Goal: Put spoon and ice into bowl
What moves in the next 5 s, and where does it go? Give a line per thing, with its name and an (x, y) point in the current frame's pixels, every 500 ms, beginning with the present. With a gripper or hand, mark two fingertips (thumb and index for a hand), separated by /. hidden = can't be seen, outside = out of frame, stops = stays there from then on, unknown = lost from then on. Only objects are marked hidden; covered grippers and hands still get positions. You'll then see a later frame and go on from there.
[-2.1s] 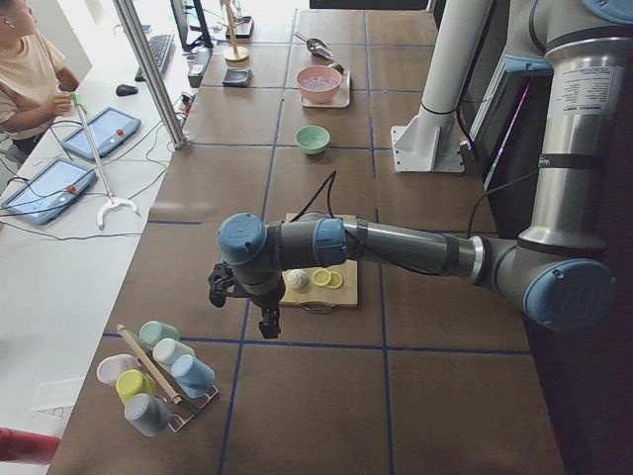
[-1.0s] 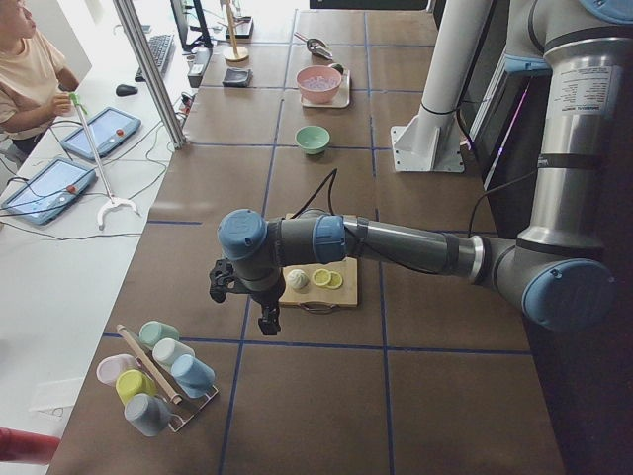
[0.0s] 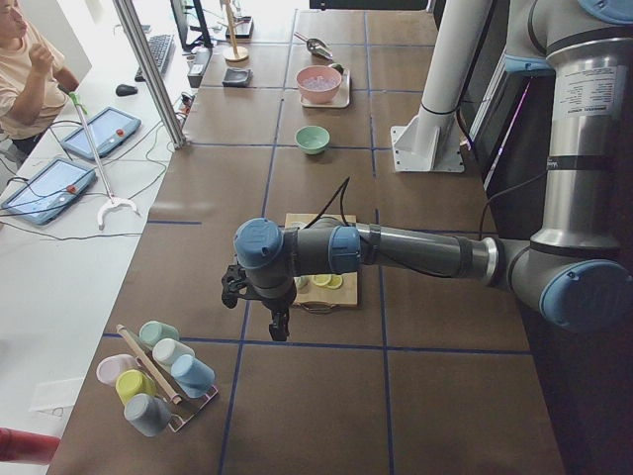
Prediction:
white spoon: hidden hidden (315, 228) (315, 228) (315, 228) (315, 214) (315, 185) (315, 157) (317, 147) (320, 144) hidden
person's hand: (44, 47)/(42, 41) (37, 34)/(31, 31) (32, 26)/(24, 24) (32, 28)/(26, 27) (31, 28)/(25, 27) (30, 28)/(25, 27) (30, 28)/(25, 27) (30, 28)/(25, 27) (26, 30)/(20, 28) (14, 35)/(6, 33) (10, 36)/(1, 34)
robot's left gripper: (285, 334)/(290, 298) (285, 297)/(293, 265) (300, 243)/(307, 220) (309, 231)/(315, 212) (311, 234)/(317, 217) (313, 231)/(315, 225) (312, 217)/(313, 214) (315, 163)/(315, 160) (315, 135)/(314, 132) (314, 137)/(314, 129) (315, 141)/(314, 123)

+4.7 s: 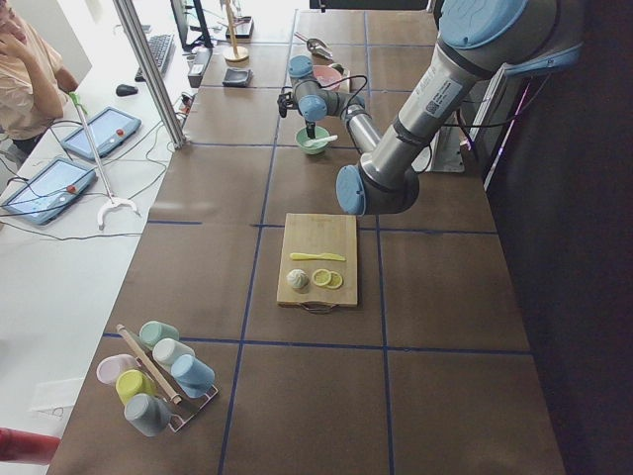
robot's left gripper: (314, 138)/(314, 126) (316, 146)/(315, 127) (319, 167)/(318, 147) (320, 173)/(318, 152) (319, 173)/(318, 152) (320, 173)/(318, 152) (320, 173)/(318, 152) (320, 172)/(318, 151) (320, 177)/(318, 155) (321, 180)/(319, 157) (321, 187)/(319, 164)
robot's right gripper: (325, 12)/(324, 6) (323, 19)/(323, 13) (316, 51)/(318, 44) (322, 79)/(323, 70) (323, 85)/(322, 76) (323, 86)/(320, 78) (322, 85)/(321, 81) (321, 89)/(320, 86) (320, 114)/(321, 111) (316, 134)/(318, 131) (312, 128)/(316, 119)

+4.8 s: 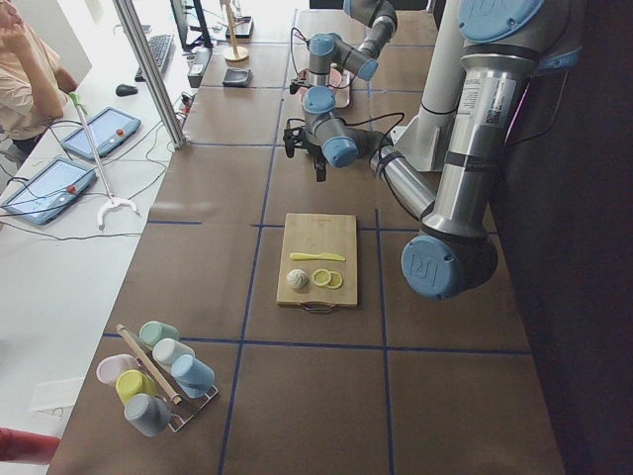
person's hand: (15, 29)/(5, 27) (15, 28)/(6, 26) (16, 28)/(6, 26) (17, 28)/(7, 26) (17, 28)/(8, 26) (17, 28)/(8, 26) (17, 28)/(8, 26) (17, 28)/(8, 26) (17, 28)/(8, 26) (20, 27)/(15, 24) (27, 27)/(29, 21)
robot's left gripper: (321, 181)/(318, 159) (320, 210)/(321, 186) (308, 263)/(316, 235) (294, 311)/(305, 278) (291, 327)/(300, 291) (295, 333)/(301, 296) stops
robot's right gripper: (315, 135)/(318, 129) (308, 97)/(313, 89) (311, 43)/(312, 36) (321, 15)/(318, 7) (328, 4)/outside stops

